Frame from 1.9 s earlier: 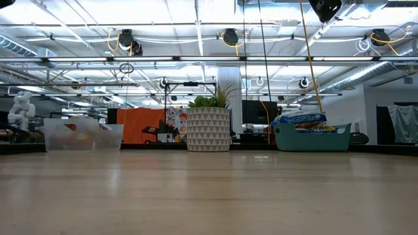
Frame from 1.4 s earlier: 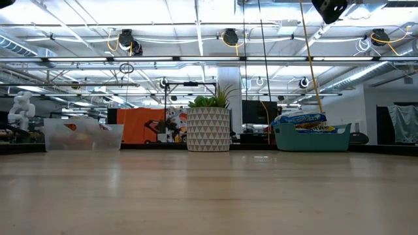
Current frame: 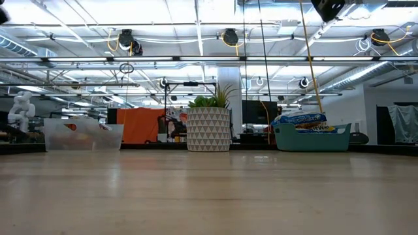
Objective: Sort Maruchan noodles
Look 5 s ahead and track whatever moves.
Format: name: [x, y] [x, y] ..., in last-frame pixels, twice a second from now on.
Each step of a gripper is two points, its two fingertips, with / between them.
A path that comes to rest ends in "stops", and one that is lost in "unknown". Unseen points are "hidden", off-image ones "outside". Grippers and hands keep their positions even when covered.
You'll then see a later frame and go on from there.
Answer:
robot's left gripper: outside [78, 23]/outside [161, 12]/outside [189, 45]/[185, 36] [207, 10]/outside [209, 8]/outside [209, 10]/[204, 2] [203, 19]/[197, 5] outside outside outside

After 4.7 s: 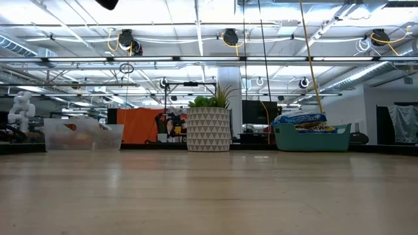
red and yellow Maruchan ramen packet: hidden hidden [377, 76] [274, 45] [247, 61] [246, 62] [244, 61] [233, 59] [237, 56] [238, 56] [235, 58]
robot's left gripper: outside outside outside [166, 3]/outside [179, 21]/[182, 1] [219, 38]/[226, 14] [221, 86]/[237, 69] [208, 72]/[234, 63] [215, 50]/[243, 33] [211, 50]/[237, 39] [209, 53]/[237, 35]
robot's right gripper: outside outside [327, 24]/[327, 24] outside [237, 17]/[237, 17] [235, 16]/[235, 16] [234, 14]/[234, 14] [228, 10]/[228, 10] [230, 9]/[230, 9] [228, 14]/[228, 14] [226, 16]/[226, 16]

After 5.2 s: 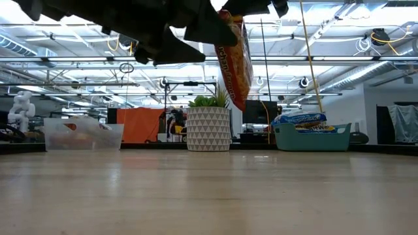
red and yellow Maruchan ramen packet: [234, 59] [231, 57] [227, 55] [228, 56] [226, 57] [208, 48] [181, 34] [151, 25] [116, 39] [107, 52] [101, 58]
robot's left gripper: [206, 55]/[235, 40] [216, 54]/[244, 39] [199, 51]/[228, 52] [208, 62]/[235, 57] [213, 64]/[225, 63] [214, 64]/[224, 64] [214, 35]/[221, 30] [146, 23]/[149, 20] [108, 46]/[113, 47] [103, 53]/[104, 57] [97, 57]/[97, 63]
robot's right gripper: [226, 15]/[226, 15] [223, 12]/[223, 12] [226, 6]/[226, 6] [227, 5]/[227, 5] [227, 6]/[227, 6] [231, 0]/[232, 2] outside outside outside outside outside

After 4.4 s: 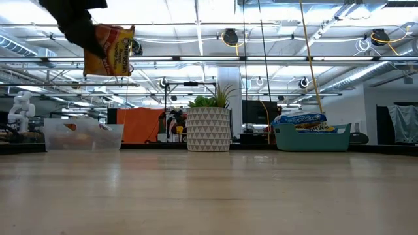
red and yellow Maruchan ramen packet: [108, 50] [102, 57] [95, 64] [91, 73] [93, 89] [93, 95] [90, 101] [87, 108] [88, 111] stops
robot's left gripper: [103, 53]/[105, 57] [101, 55]/[101, 61] [86, 62]/[89, 67] [81, 72]/[87, 76] [83, 88]/[89, 93] [90, 91]/[94, 97] [82, 94]/[87, 101] [80, 102]/[85, 108] [81, 109]/[87, 115] [81, 109]/[89, 116] [81, 101]/[93, 109]

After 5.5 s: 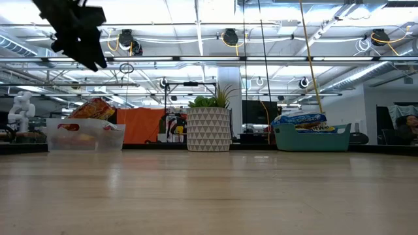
robot's left gripper: [97, 72]/[106, 70] [100, 53]/[100, 53] [98, 46]/[98, 46] [101, 47]/[100, 47] [100, 54]/[99, 54] [96, 59]/[96, 59] [96, 55]/[96, 54] [97, 68]/[96, 68] [91, 55]/[91, 55] [81, 39]/[80, 39] [84, 43]/[84, 43]
robot's right gripper: outside outside [290, 2]/[290, 2] outside outside outside outside outside [355, 9]/[355, 9] [356, 20]/[356, 20] [353, 17]/[353, 17]

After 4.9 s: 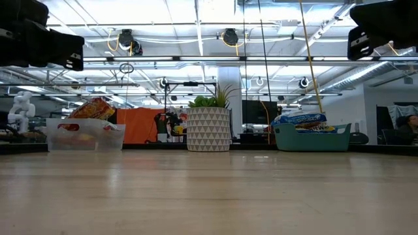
robot's left gripper: [82, 42]/[81, 42] [94, 50]/[94, 50] [105, 59]/[104, 59] [105, 57]/[105, 57] [105, 55]/[105, 55] stops
robot's right gripper: [355, 18]/[355, 18] [350, 18]/[350, 18] [339, 65]/[339, 65] [344, 44]/[344, 44] [341, 43]/[341, 43] [330, 62]/[330, 62] [328, 69]/[328, 69] [336, 54]/[336, 54] [336, 55]/[336, 55] [328, 65]/[328, 65] [328, 64]/[328, 64]

